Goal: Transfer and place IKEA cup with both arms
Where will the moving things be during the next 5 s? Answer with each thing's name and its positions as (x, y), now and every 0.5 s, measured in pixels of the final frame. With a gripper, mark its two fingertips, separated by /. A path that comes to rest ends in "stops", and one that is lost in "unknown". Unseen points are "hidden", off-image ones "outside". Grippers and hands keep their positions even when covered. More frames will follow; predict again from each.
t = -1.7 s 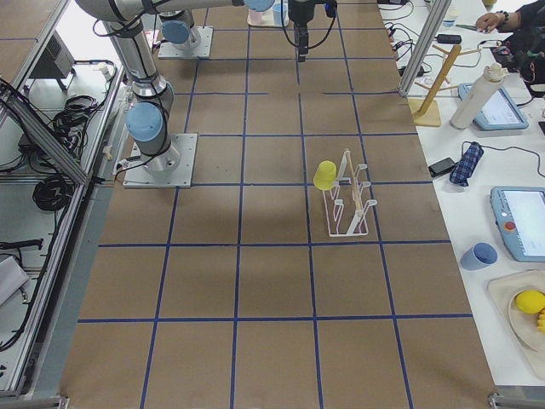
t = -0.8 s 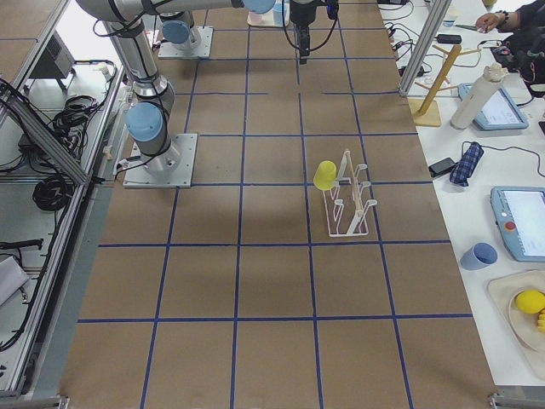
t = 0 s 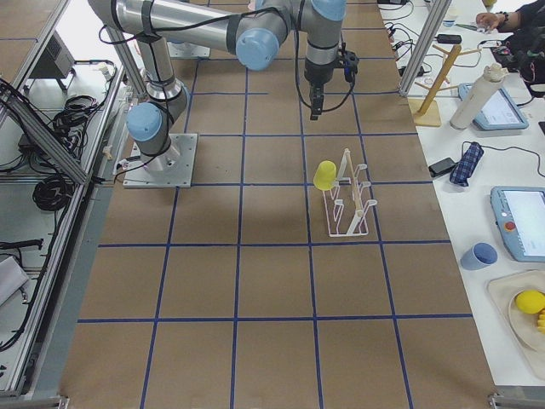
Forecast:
yellow cup: (325, 175) (325, 175) (325, 175) (325, 175) (325, 175) (325, 173) (325, 167) (325, 161) (321, 152) (306, 129) hidden
robot's right gripper: (314, 103)/(315, 124) (324, 135)/(326, 157) (323, 148)/(325, 170) (322, 155)/(325, 177) (322, 159)/(325, 180) (322, 161)/(325, 180) (323, 164)/(325, 179) (325, 159)/(327, 174) (316, 137)/(318, 152) (292, 101)/(293, 116) (284, 60)/(282, 79)

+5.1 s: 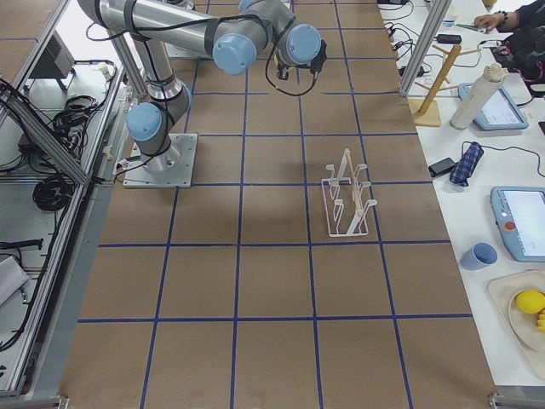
robot's left gripper: outside outside (270, 12)/outside (268, 18)/outside (263, 17)/outside (260, 16)/outside (264, 12)/outside (265, 12)/outside (266, 7)/outside (266, 0)/outside outside
robot's right gripper: (283, 49)/(280, 69) (282, 18)/(274, 36) outside/(262, 13) outside/(259, 3) outside/(260, 4) outside/(260, 3) outside/(259, 4) outside/(258, 3) outside/(258, 3) outside/(258, 5) outside/(258, 8)

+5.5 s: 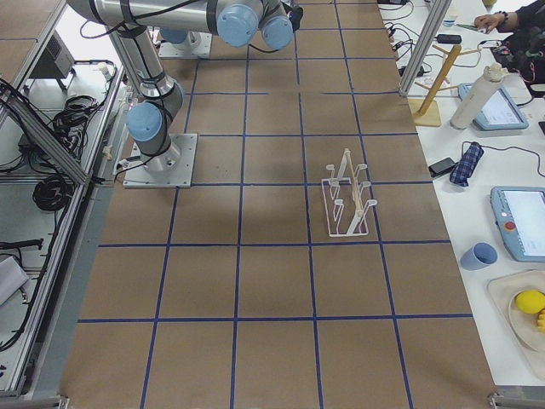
robot's left gripper: (266, 4)/(266, 3) (272, 9)/(272, 8) (276, 24)/(276, 24) (282, 21)/(282, 21) outside outside outside outside outside stops
robot's right gripper: outside/(258, 8) outside/(258, 8) outside/(258, 8) outside/(258, 8) outside/(257, 18) (269, 25)/(260, 51) (267, 53)/(261, 77) (279, 72)/(276, 94) (294, 77)/(289, 96) (298, 58)/(295, 76) (296, 42)/(295, 61)

